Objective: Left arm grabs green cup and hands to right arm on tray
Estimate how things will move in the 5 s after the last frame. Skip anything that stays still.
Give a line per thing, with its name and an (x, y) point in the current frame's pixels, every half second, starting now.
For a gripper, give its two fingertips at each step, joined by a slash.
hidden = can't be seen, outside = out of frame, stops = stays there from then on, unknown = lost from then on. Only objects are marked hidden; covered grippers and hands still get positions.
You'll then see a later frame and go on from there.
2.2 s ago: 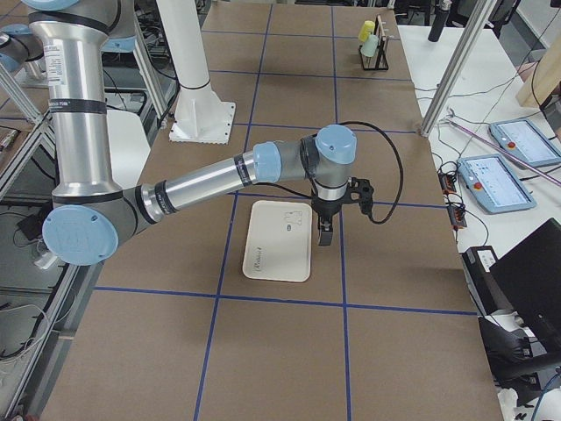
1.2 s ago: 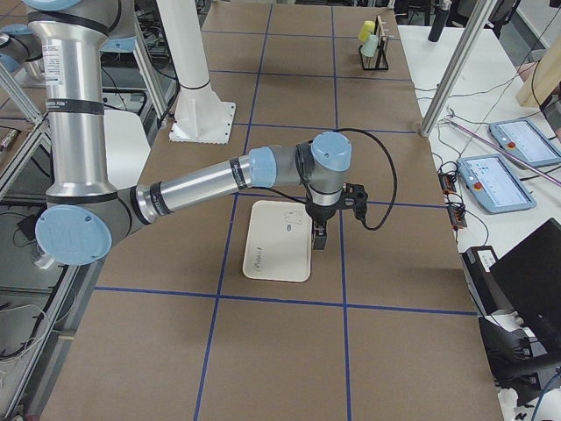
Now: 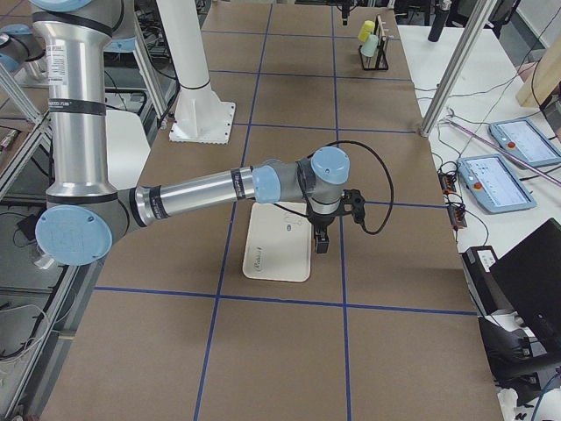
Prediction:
pale green cup: (370, 46) (370, 46) (370, 46) (370, 46) (370, 46) (370, 46) (370, 46) (367, 42) (360, 32) (353, 22) (343, 20)
robot's left gripper: (345, 16)/(343, 25) (356, 27)/(354, 35) (360, 33)/(361, 42) (362, 37)/(363, 46) (366, 36)/(367, 46) (368, 36)/(369, 46) (369, 37)/(370, 47) (370, 38)/(371, 45) (361, 27)/(361, 33) (350, 13)/(351, 19) (341, 13)/(344, 15)
robot's right gripper: (314, 223)/(318, 250) (311, 220)/(315, 246) (309, 220)/(314, 245) (309, 219)/(314, 245) (308, 219)/(314, 245) (308, 219)/(313, 245) (308, 219)/(313, 244) (307, 219)/(313, 244) (306, 218)/(312, 243) (307, 215)/(313, 240) (313, 196)/(320, 220)

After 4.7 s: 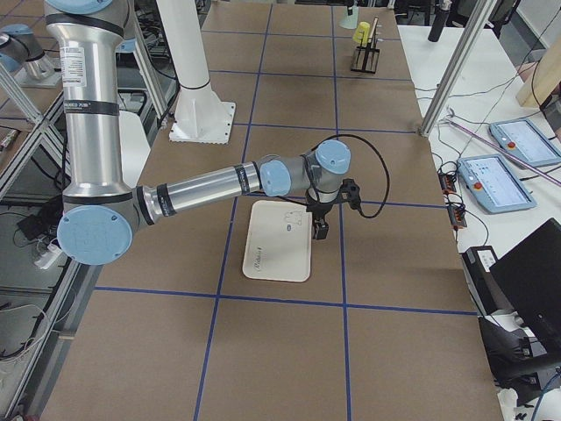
pale green cup: (350, 18) (339, 22) (329, 30) (319, 40) (318, 36) (316, 31) (312, 28) (306, 27) (300, 27) (297, 25) (294, 26)
robot's left gripper: (348, 11)/(349, 15) (335, 18)/(339, 19) (319, 32)/(326, 30) (315, 37)/(325, 31) (313, 31)/(325, 21) (312, 29)/(324, 19) (305, 28)/(319, 19) (299, 27)/(312, 18) (293, 25)/(307, 17) stops
robot's right gripper: (309, 211)/(316, 236) (316, 177)/(321, 201) (318, 119)/(316, 142) (305, 79)/(300, 102) (301, 60)/(294, 83) (299, 43)/(290, 65) (293, 36)/(284, 58) (292, 34)/(283, 56) stops

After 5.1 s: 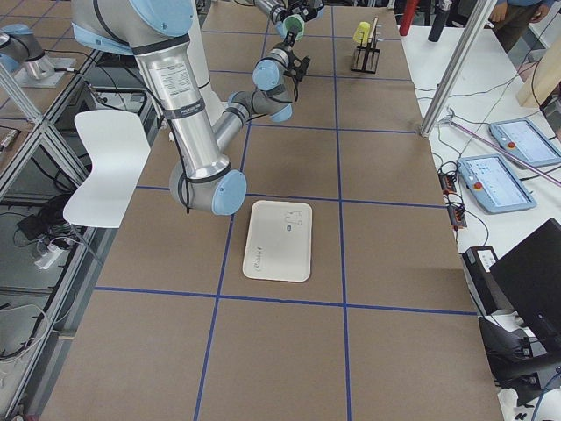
pale green cup: (294, 26) (293, 27) (292, 29) (291, 30) (291, 30) (291, 31) (308, 84) (324, 133) hidden hidden hidden
robot's left gripper: (289, 25)/(302, 17) (287, 26)/(301, 18) (287, 26)/(301, 19) (285, 29)/(299, 22) (281, 28)/(299, 18) (282, 23)/(302, 11) (299, 21)/(317, 6) (309, 23)/(325, 9) (311, 28)/(325, 17) stops
robot's right gripper: (296, 31)/(287, 54) (295, 31)/(287, 52) (291, 31)/(287, 42) (290, 31)/(287, 41) (289, 35)/(288, 37) (288, 39)/(288, 40) (301, 80)/(300, 81) (325, 145)/(325, 146) (319, 208)/(318, 209) (288, 247)/(288, 248) (284, 240)/(284, 241)

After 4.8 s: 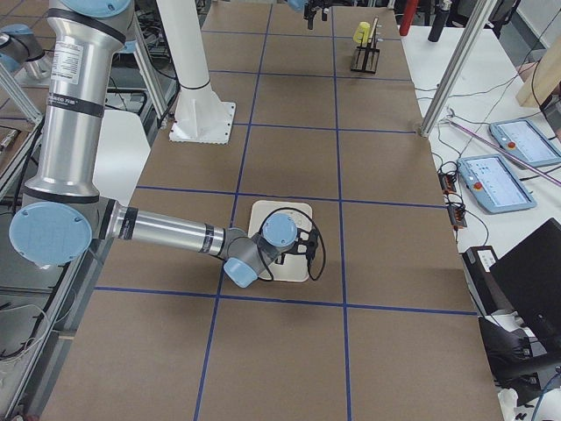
robot's left gripper: (311, 29)/(324, 21) (310, 29)/(323, 21) (309, 27)/(322, 19) (308, 26)/(321, 18) (307, 26)/(321, 18) (311, 30)/(324, 24) (318, 29)/(327, 25) (324, 16)/(327, 18) (318, 4)/(316, 11) outside/(308, 6) outside/(304, 3)
robot's right gripper: (283, 246)/(283, 247) (285, 238)/(284, 239) (280, 244)/(280, 245) (277, 245)/(277, 247) (276, 232)/(272, 253) (282, 225)/(278, 251) (300, 227)/(299, 254) (315, 224)/(316, 252) stops

